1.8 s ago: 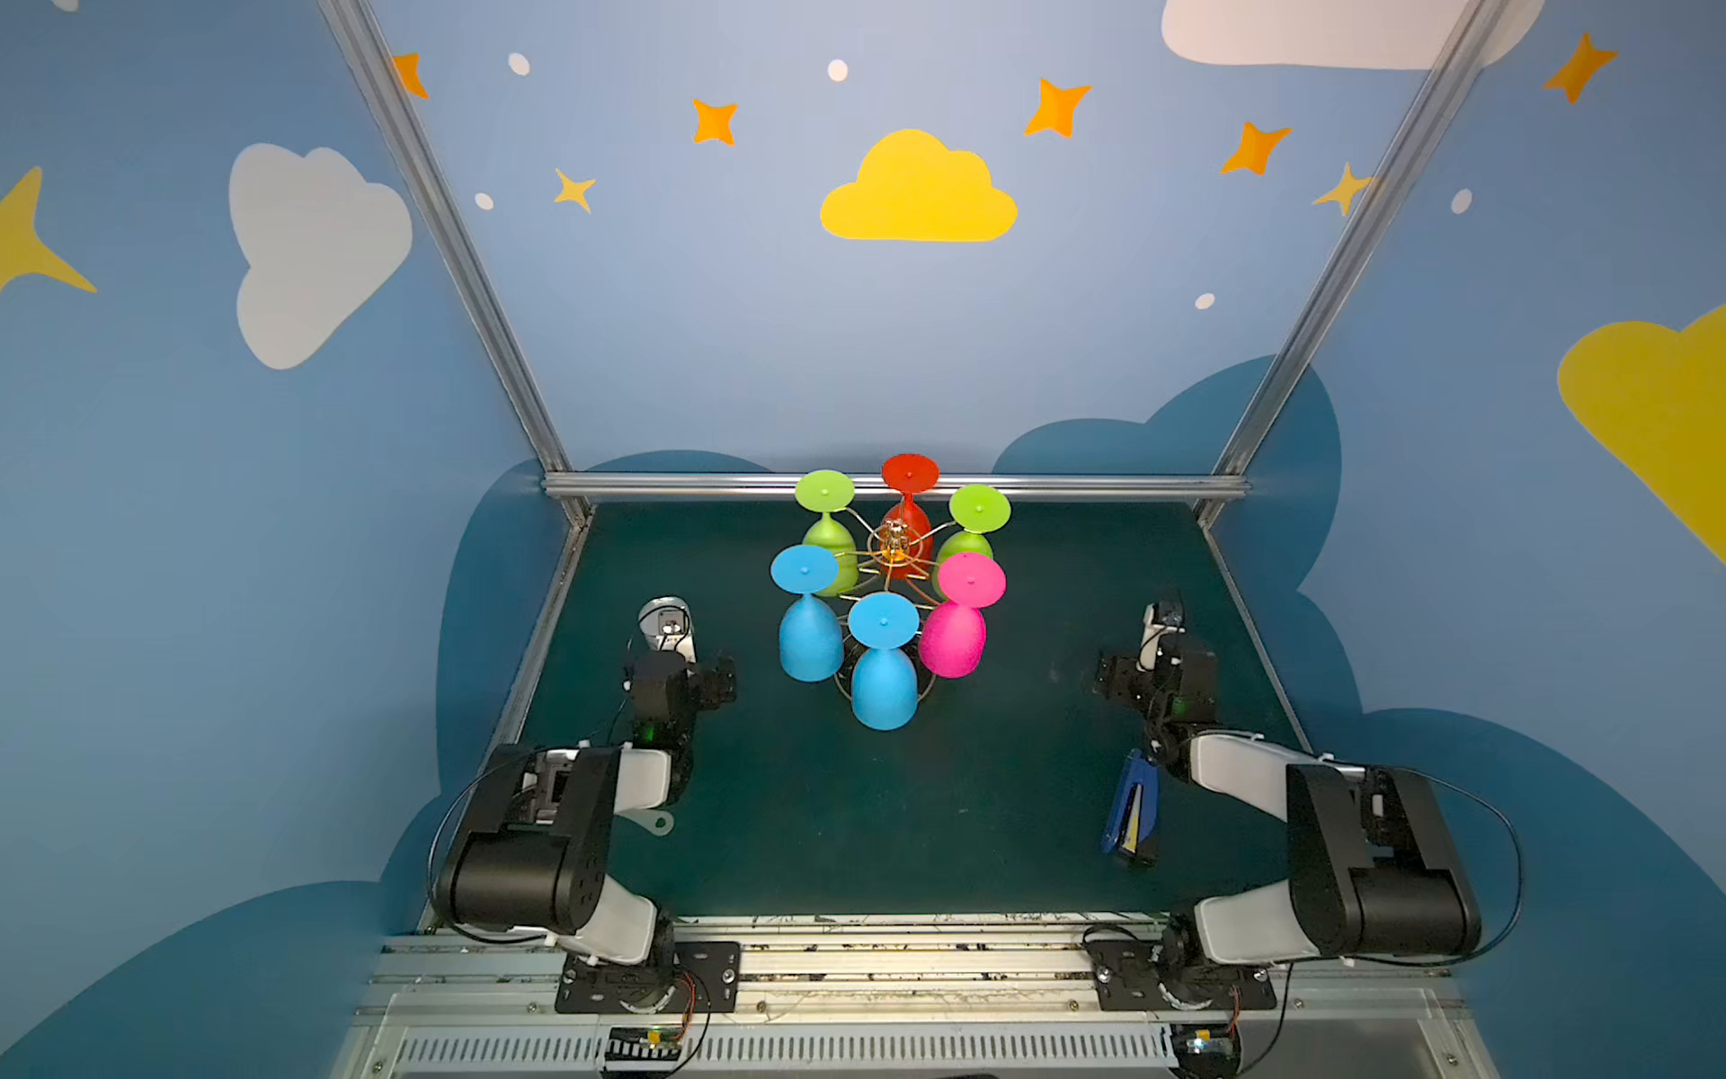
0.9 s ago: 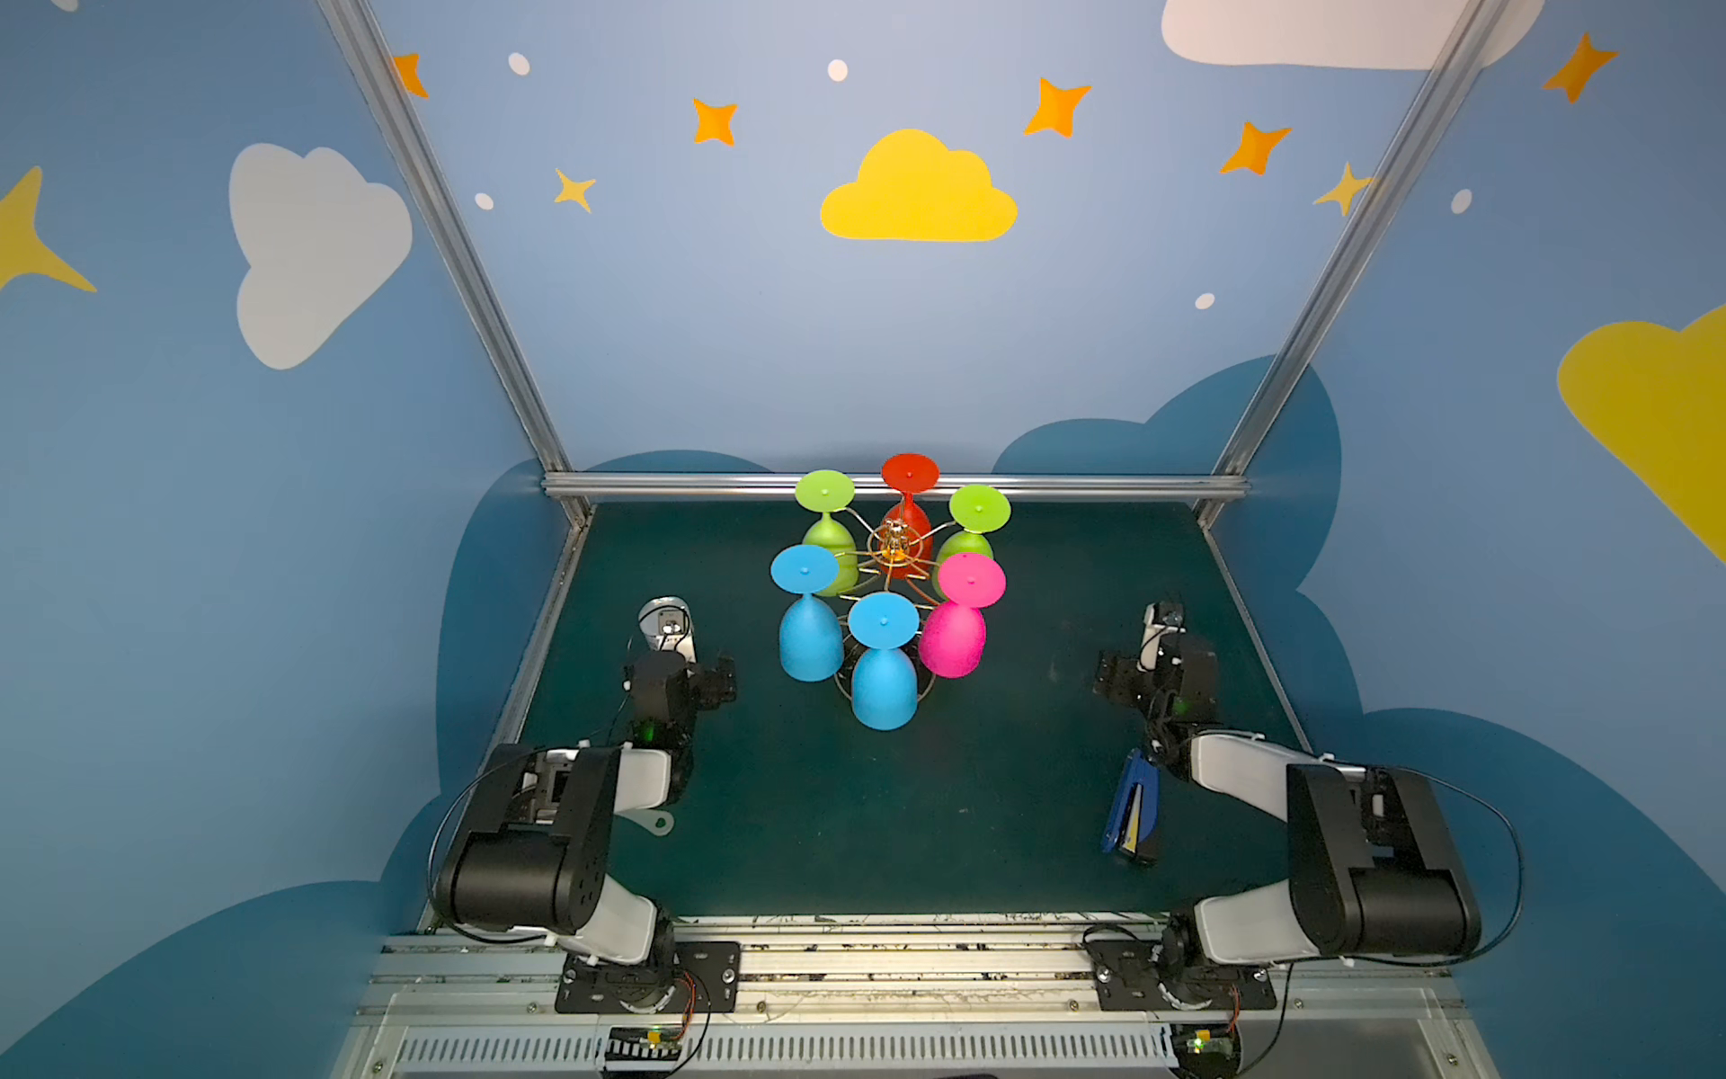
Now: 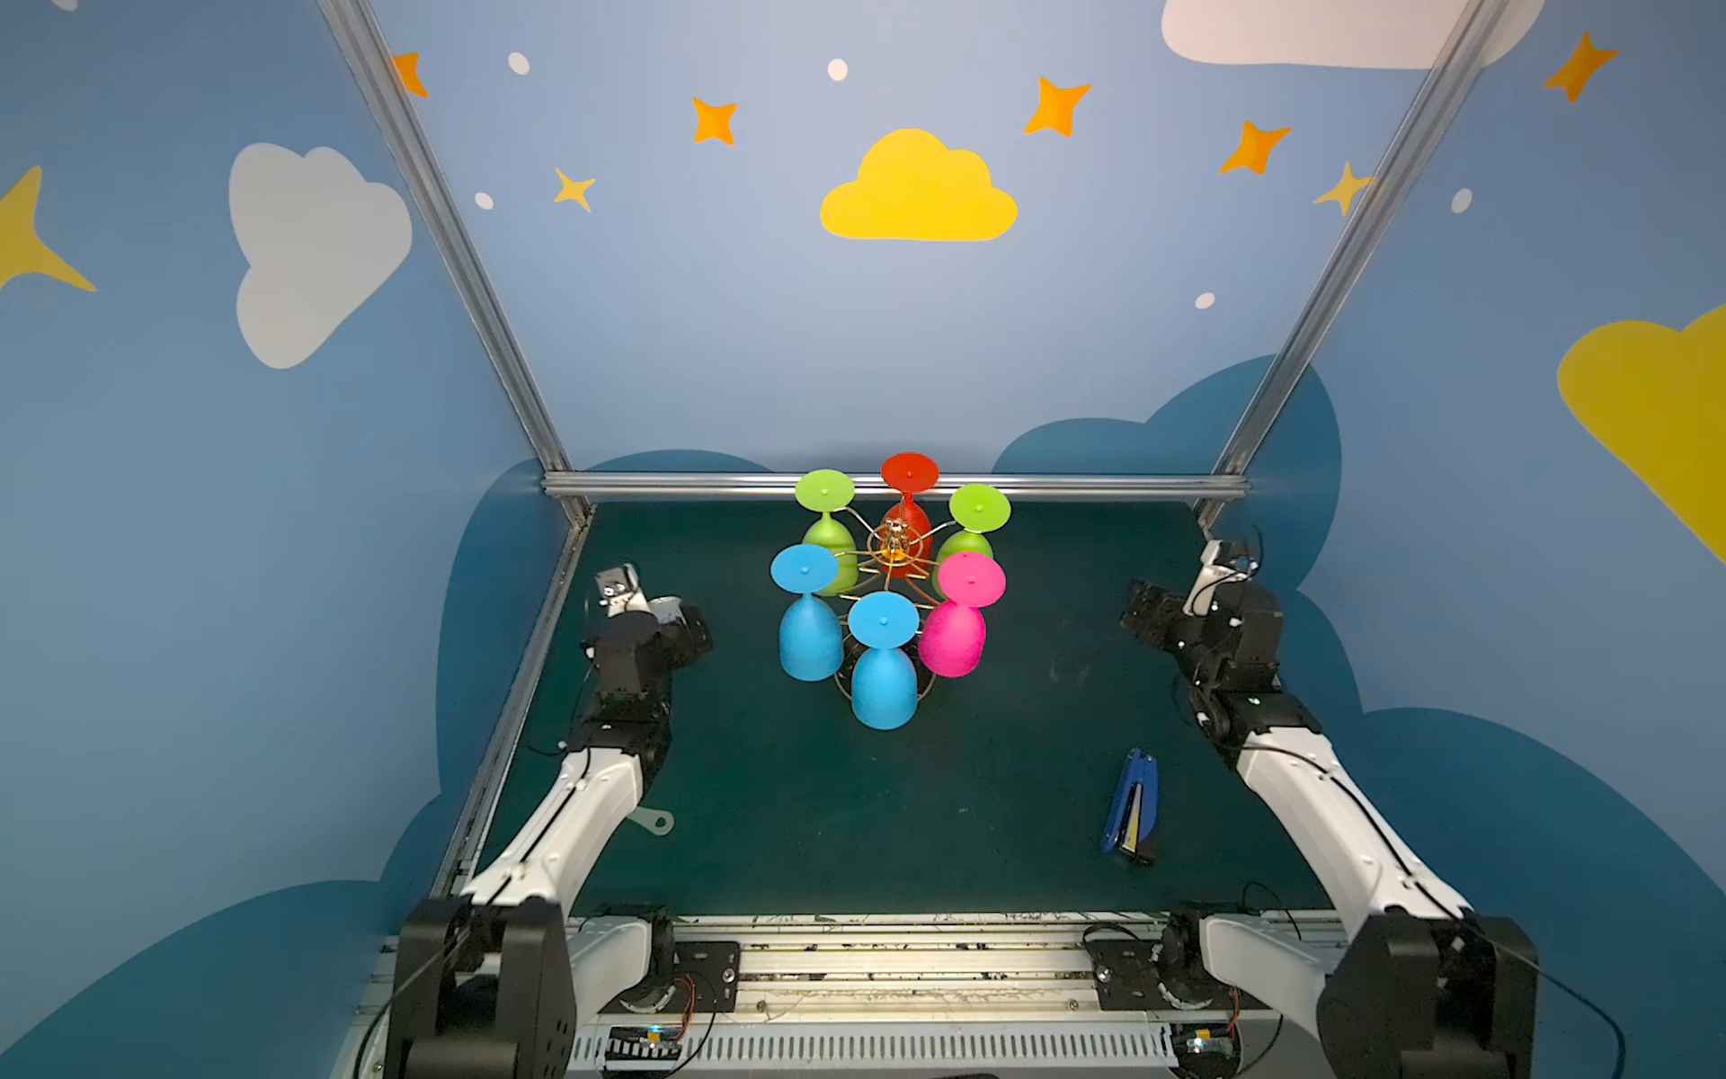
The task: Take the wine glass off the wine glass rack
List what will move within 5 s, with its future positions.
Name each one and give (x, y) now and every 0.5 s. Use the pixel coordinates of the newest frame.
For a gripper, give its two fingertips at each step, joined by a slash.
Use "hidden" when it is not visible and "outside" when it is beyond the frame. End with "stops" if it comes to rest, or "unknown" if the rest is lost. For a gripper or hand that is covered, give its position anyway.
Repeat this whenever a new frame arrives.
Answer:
pink wine glass: (960, 618) (960, 618) (960, 618) (960, 618) (967, 611) (972, 601) (971, 590) (960, 574) (954, 566) (951, 575) (959, 609)
left gripper: (688, 602)/(704, 626) (677, 558)/(688, 607) (689, 566)/(697, 615) stops
right gripper: (1133, 580)/(1119, 612) (1098, 580)/(1106, 618) (1017, 568)/(1025, 598) (979, 569)/(986, 589) (981, 570)/(985, 583) (987, 565)/(989, 575) (988, 555)/(990, 565) (975, 537)/(978, 548) (961, 533)/(965, 543) (952, 542)/(956, 552) (962, 575)/(965, 586)

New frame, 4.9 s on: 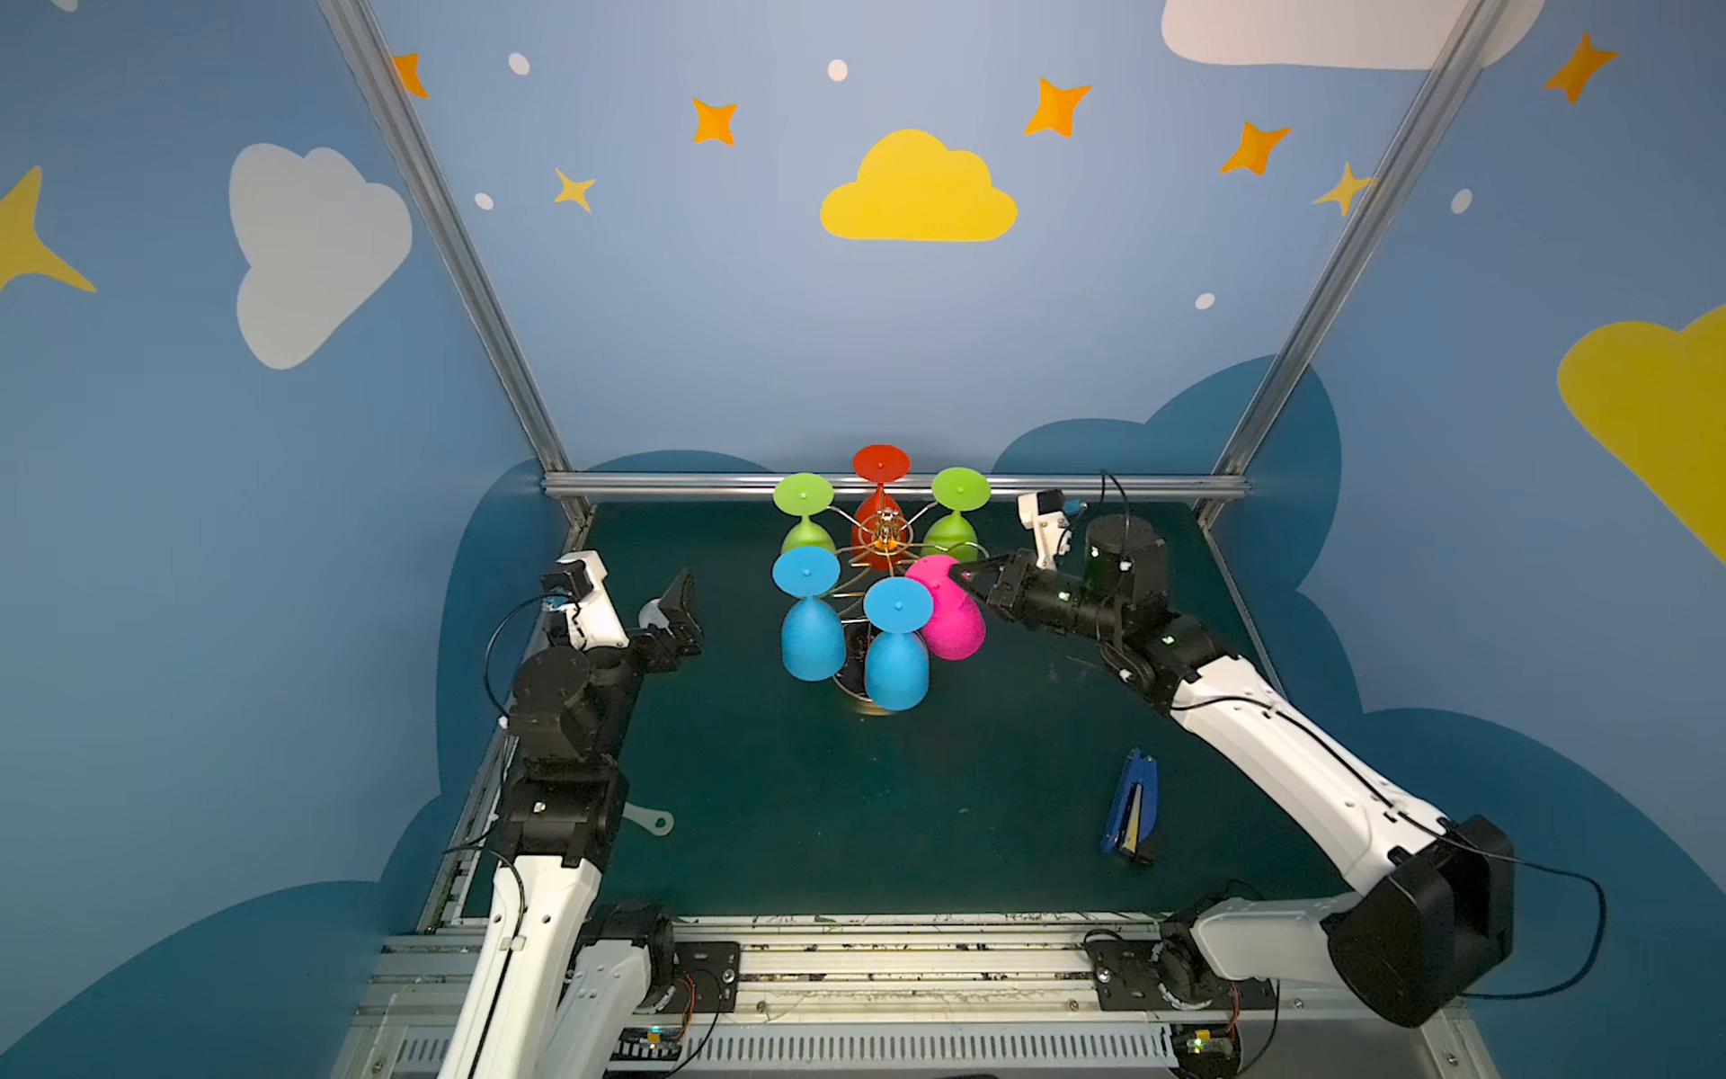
pink wine glass: (947, 607) (1006, 616) (1049, 618) (1025, 591) (1000, 564) (955, 573) (945, 566) (938, 549) stops
left gripper: (688, 569)/(699, 618) (691, 574)/(700, 622) (712, 576)/(720, 623) (806, 569)/(814, 608) (901, 562)/(909, 594) (936, 568)/(944, 591) (945, 568)/(942, 577) (938, 535)/(932, 546) (930, 521)/(925, 531) stops
right gripper: (949, 572)/(952, 583) (1011, 588)/(1015, 599) (1056, 598)/(1061, 609) (1038, 579)/(1042, 589) (1020, 560)/(1023, 570) (973, 569)/(976, 579) (976, 563)/(975, 578) (1059, 541)/(1020, 588) (1053, 542)/(1003, 616) (992, 538)/(945, 607) (969, 537)/(919, 595)

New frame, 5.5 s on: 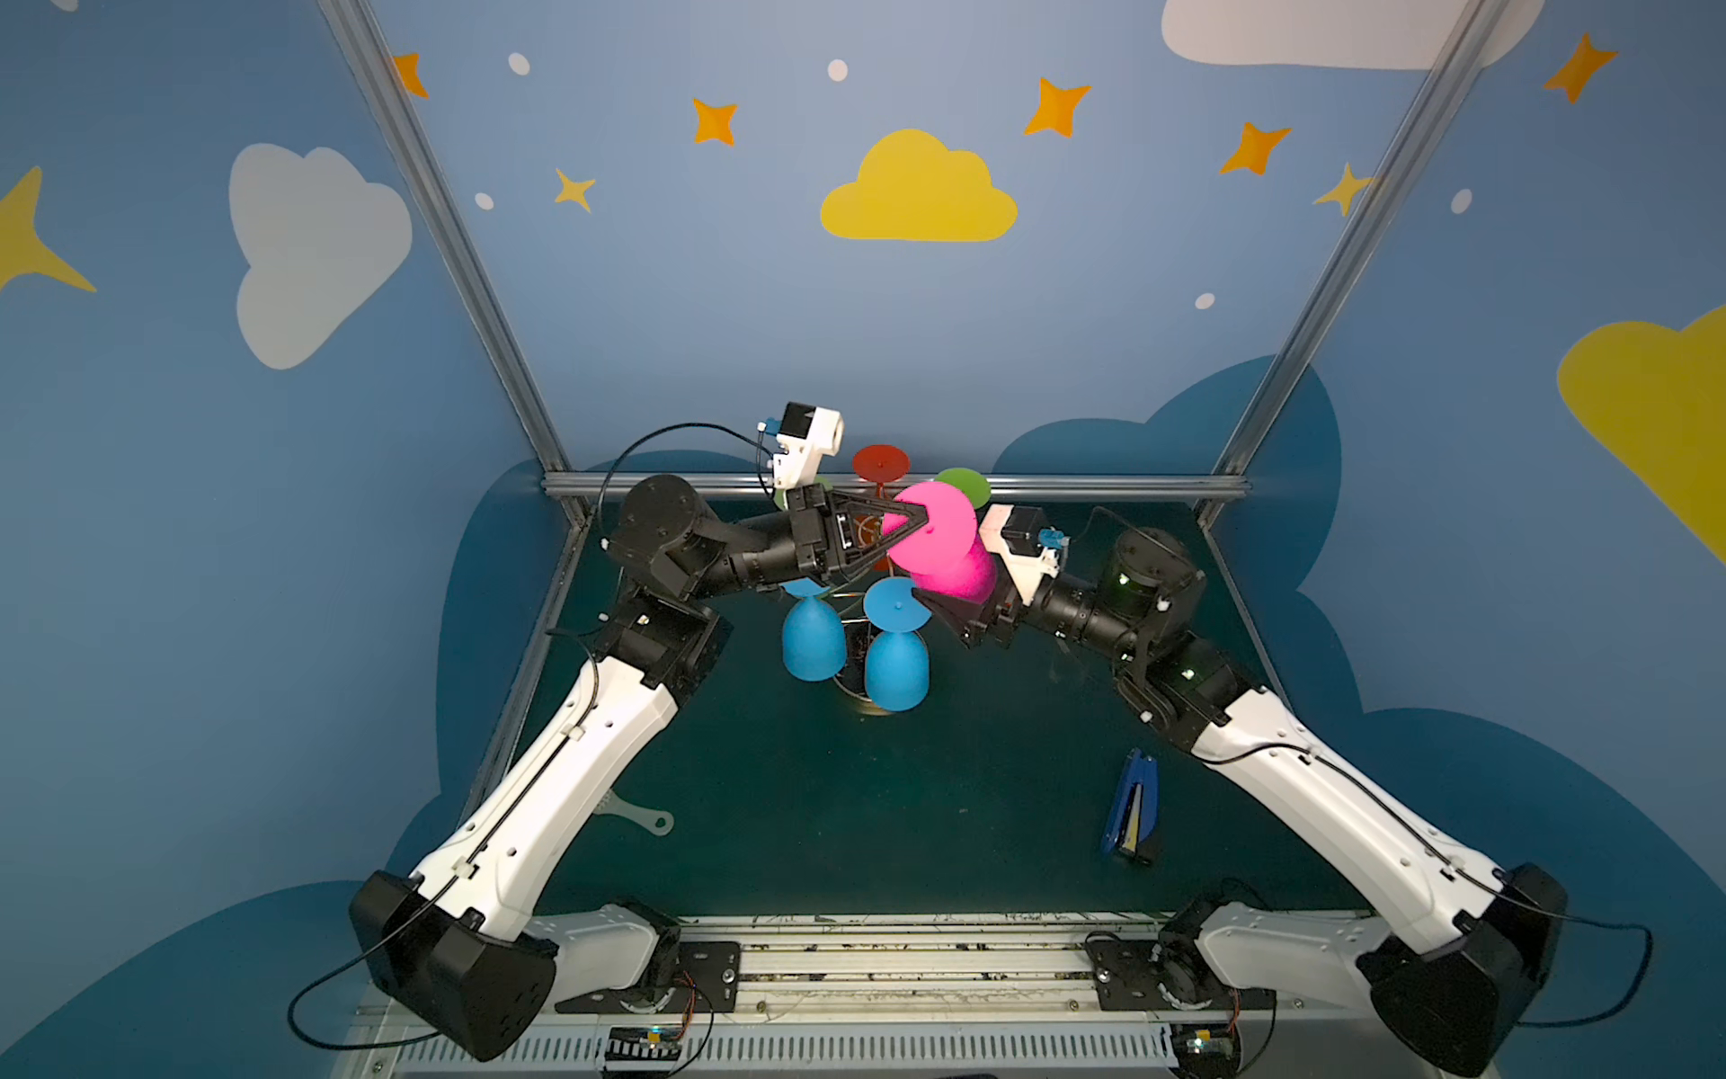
pink wine glass: (941, 545) (941, 545) (943, 536) (988, 531) (999, 542) (980, 563) (960, 585) stops
left gripper: (928, 513)/(922, 523) (928, 513)/(922, 523) (915, 513)/(910, 530) (864, 497)/(878, 524) (851, 496)/(873, 525) (872, 508)/(889, 532) (893, 521)/(905, 539) (886, 527)/(896, 541) (862, 528)/(871, 540) (860, 538)/(868, 549) (863, 548)/(873, 559)
right gripper: (966, 537)/(914, 593) (966, 537)/(912, 588) (968, 535)/(912, 577) (1010, 541)/(950, 578) (1024, 557)/(964, 593) (1010, 578)/(954, 614) (995, 599)/(943, 636) (1030, 597)/(978, 642) (1098, 581)/(1044, 638) (1076, 584)/(1040, 625) (1023, 588)/(1009, 607)

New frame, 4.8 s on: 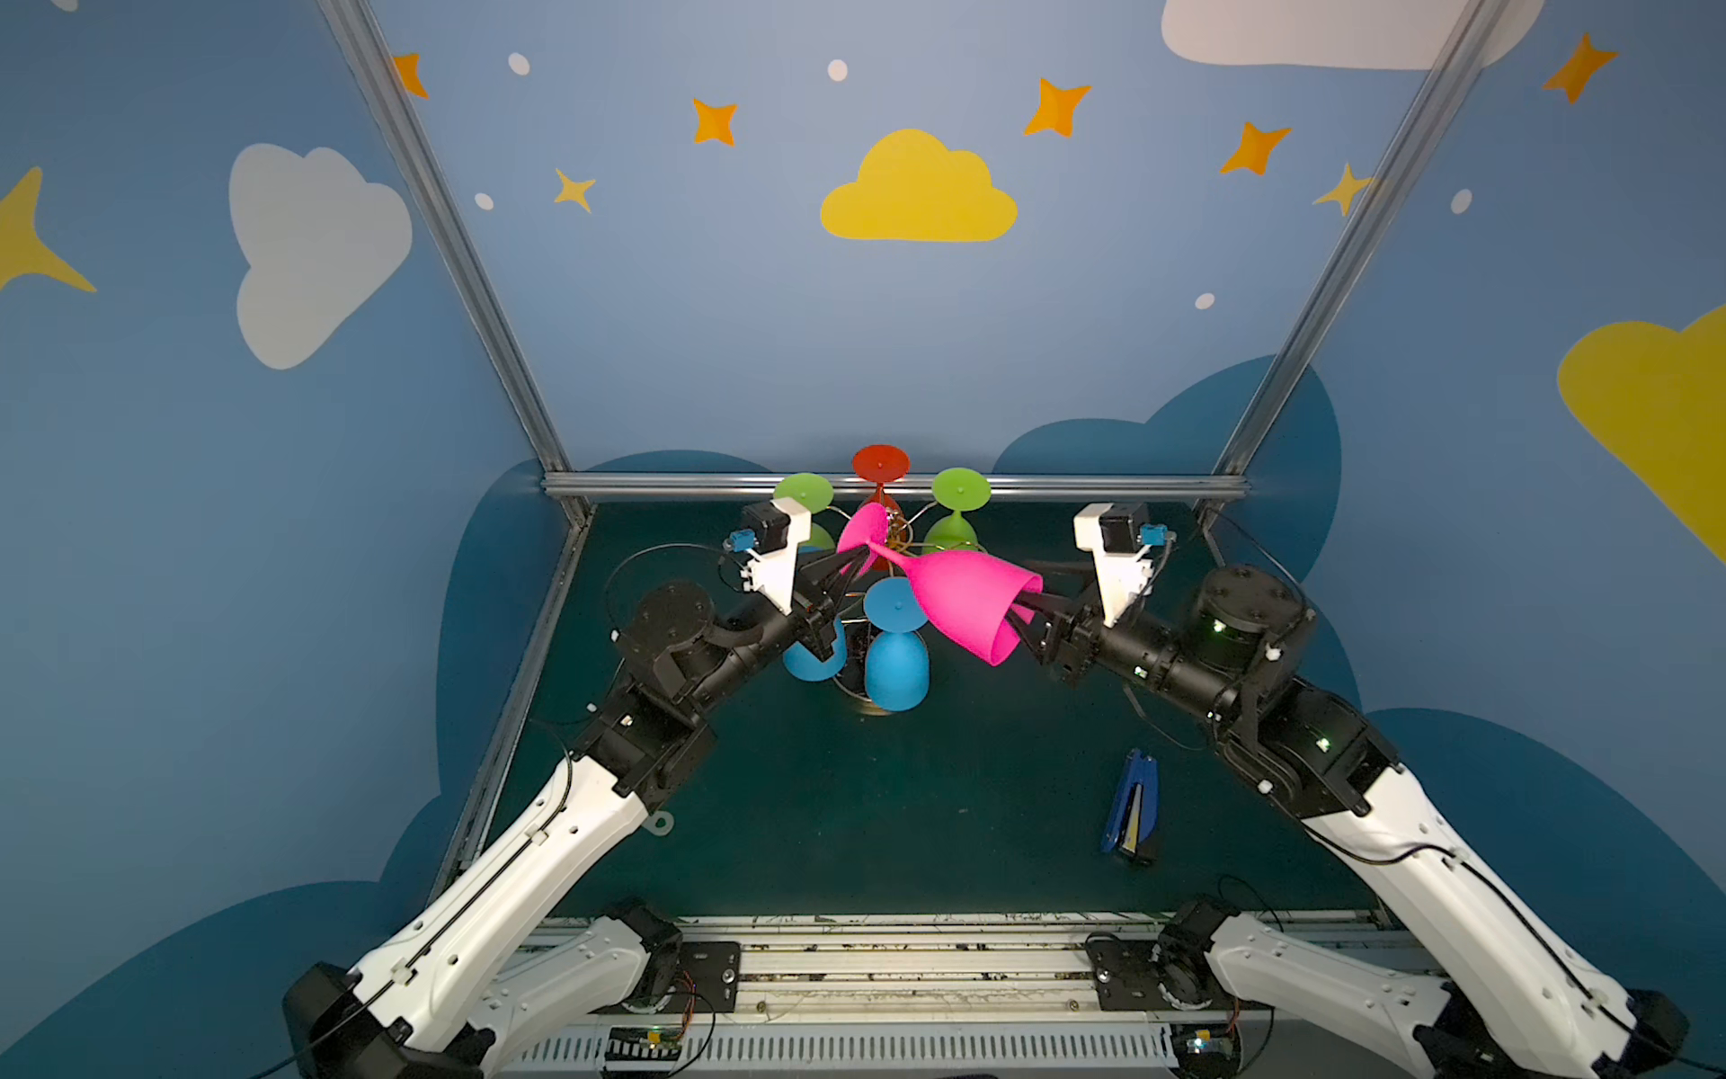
pink wine glass: (957, 591) (957, 585) (1114, 602) (1103, 672) (1070, 624) (1041, 586) (1029, 587) stops
left gripper: (863, 545)/(871, 556) (863, 553)/(876, 564) (785, 518)/(812, 569) (709, 550)/(720, 602) (679, 546)/(698, 602) (654, 542)/(679, 602) stops
right gripper: (1019, 593)/(1006, 615) (1027, 580)/(1014, 596) (1195, 618)/(1179, 634) (1162, 664)/(1149, 672) (1107, 605)/(1098, 618) (1060, 558)/(1054, 574) (1046, 555)/(1041, 569) (1036, 549)/(1031, 562) (1051, 571)/(1051, 590) (1068, 599)/(1076, 623) (1019, 617)/(1027, 641)

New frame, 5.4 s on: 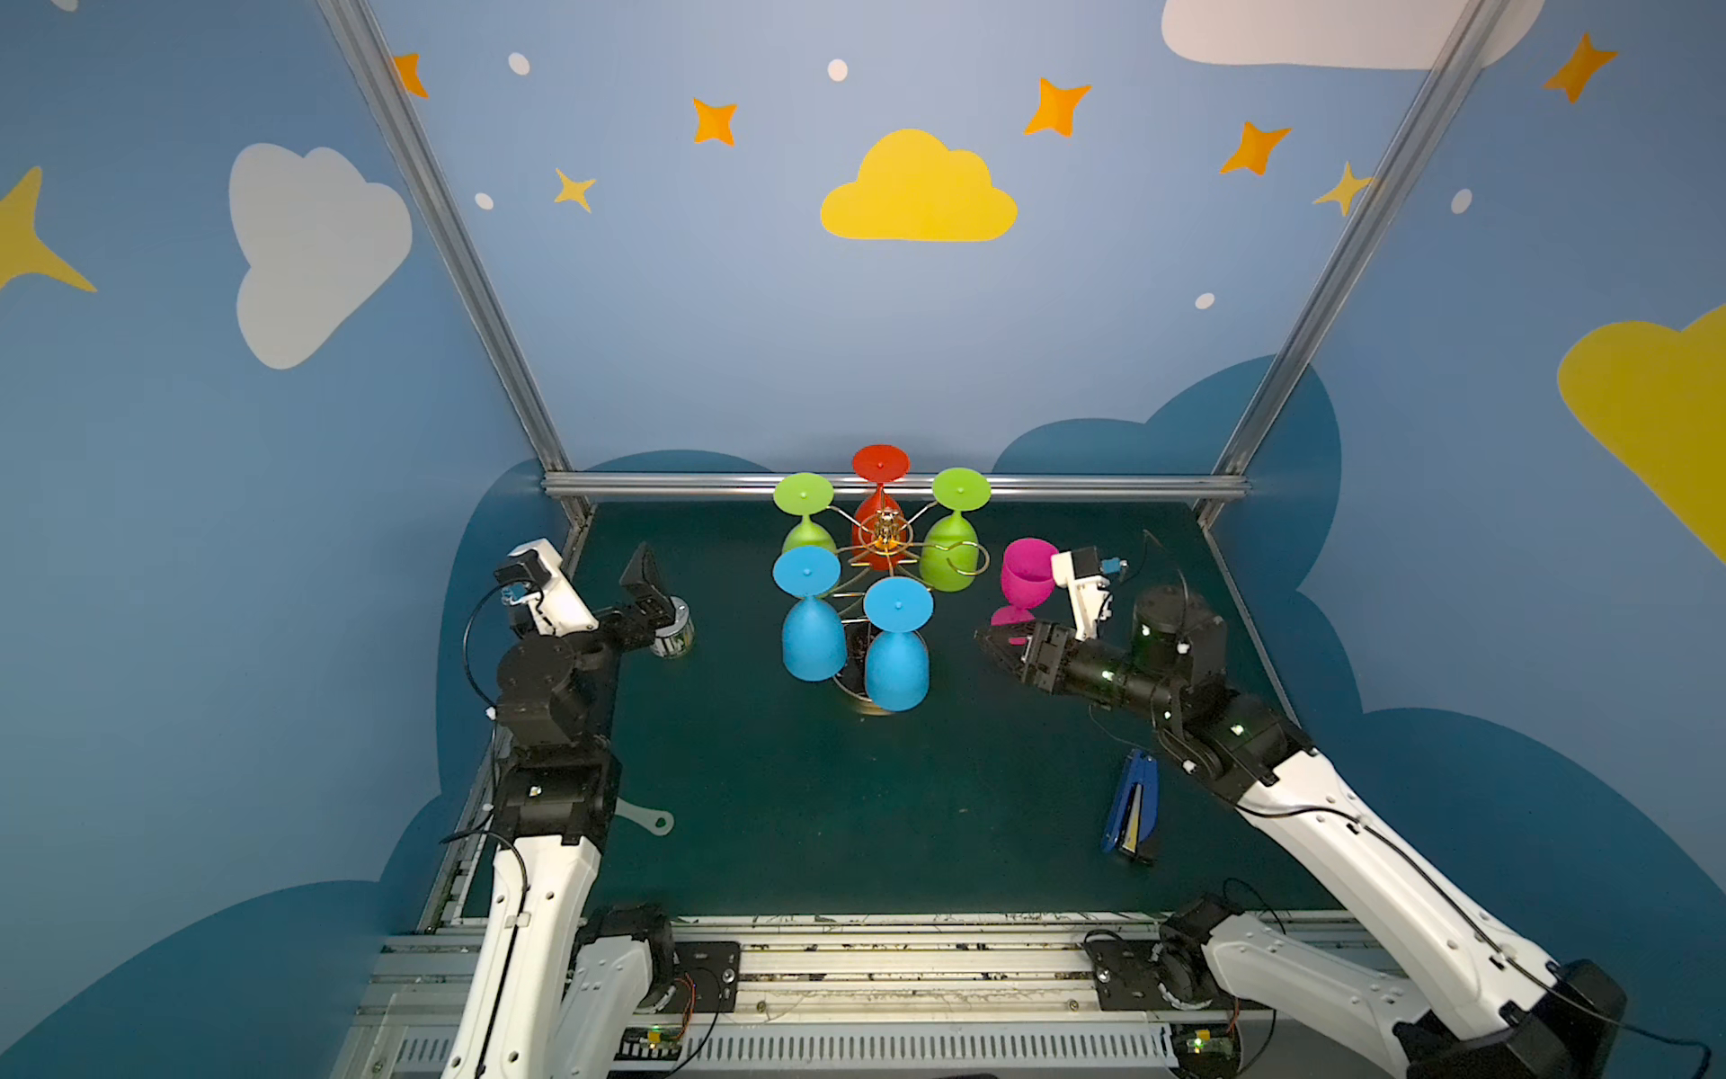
blue wine glass: (898, 645) (898, 645) (898, 645) (887, 639) (893, 626) (898, 612) (893, 604) (890, 596) stops
right gripper: (979, 631)/(987, 655) (946, 612)/(954, 634) (914, 596)/(922, 615) (909, 596)/(912, 607) (909, 588)/(912, 599) (909, 580)/(912, 591) (902, 571)/(906, 582) (901, 561)/(905, 572) (902, 555)/(904, 566) (896, 554)/(899, 565) (888, 559)/(893, 570)

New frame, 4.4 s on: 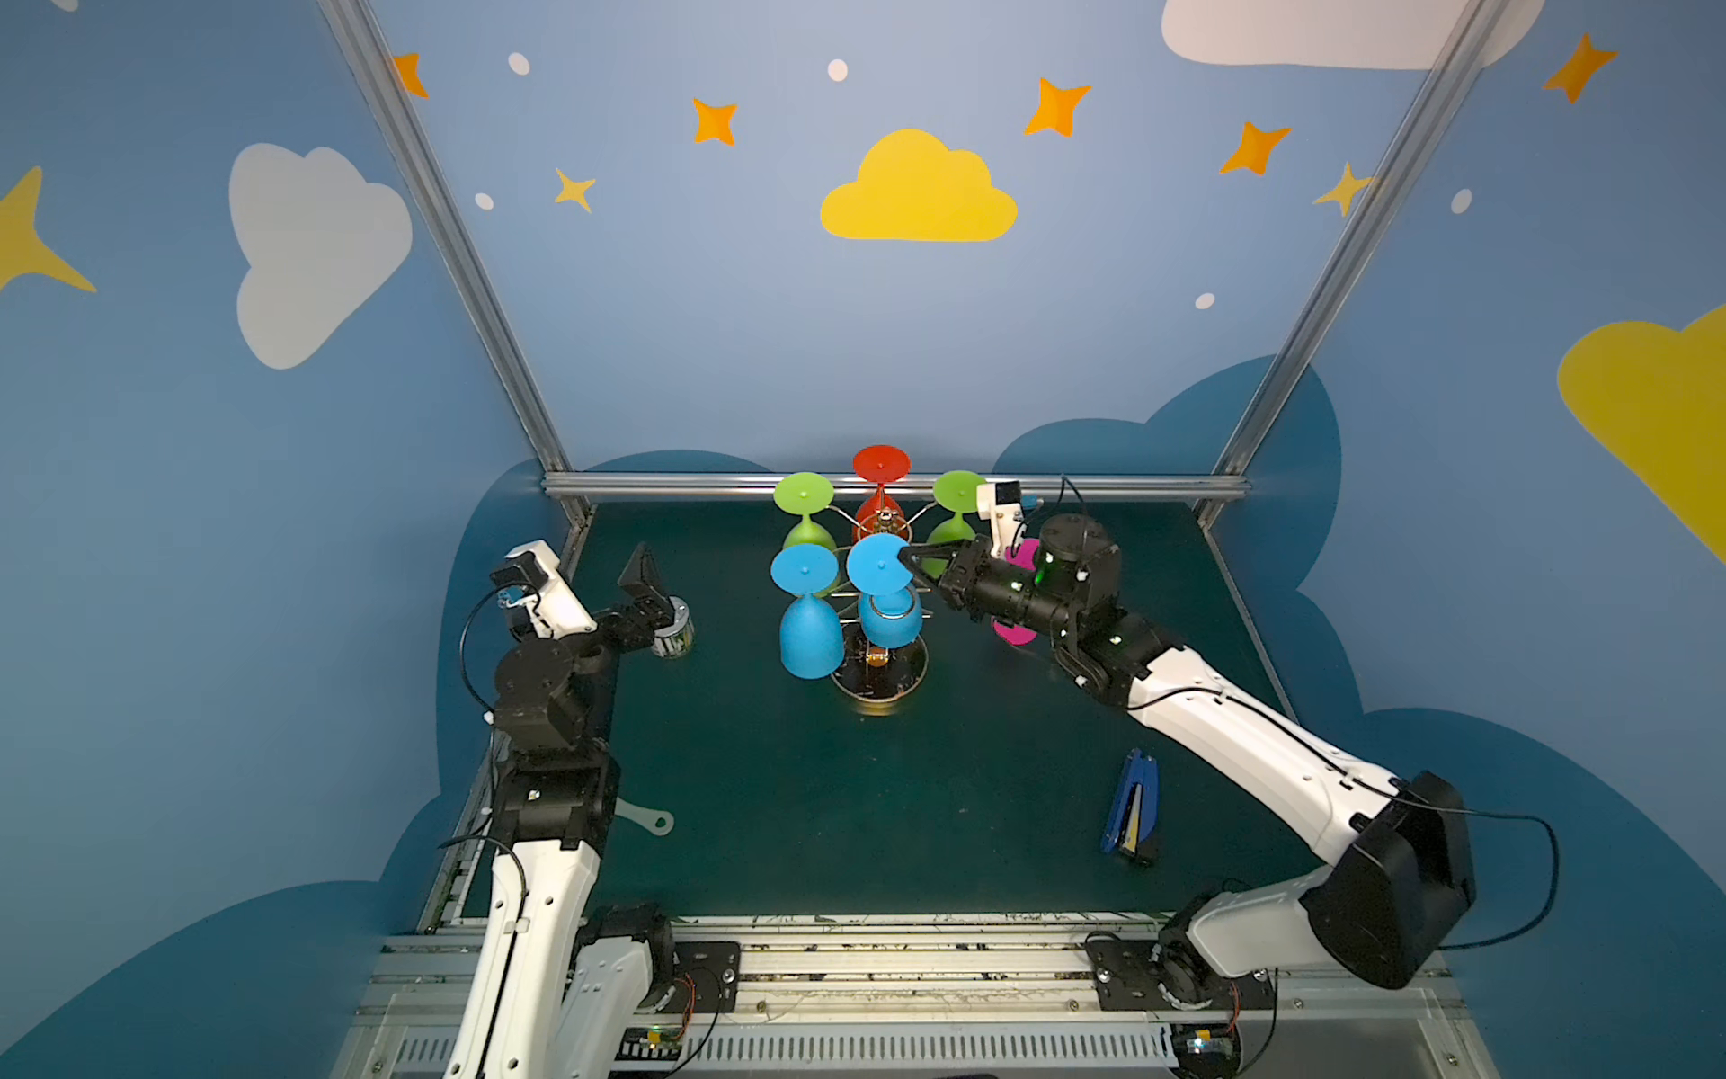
blue wine glass: (885, 591) (880, 596) (876, 605) (888, 630) (940, 650) (1031, 643) (1018, 603) (972, 575) (928, 577) (906, 580) (903, 572)
left gripper: (642, 545)/(672, 604) (640, 545)/(672, 604) (639, 545)/(672, 604) (639, 545)/(672, 604) (644, 544)/(681, 589) (656, 540)/(705, 550) (771, 547)/(802, 564) (872, 563)/(886, 588) (905, 582)/(910, 599) (914, 583)/(909, 593) (909, 553)/(903, 564)
right gripper: (898, 553)/(901, 564) (890, 558)/(894, 569) (885, 568)/(889, 579) (894, 597)/(898, 608) (943, 625)/(948, 636) (1034, 630)/(1039, 641) (1027, 600)/(1032, 610) (987, 577)/(992, 585) (943, 578)/(948, 586) (923, 580)/(928, 588) (1019, 553)/(982, 612)

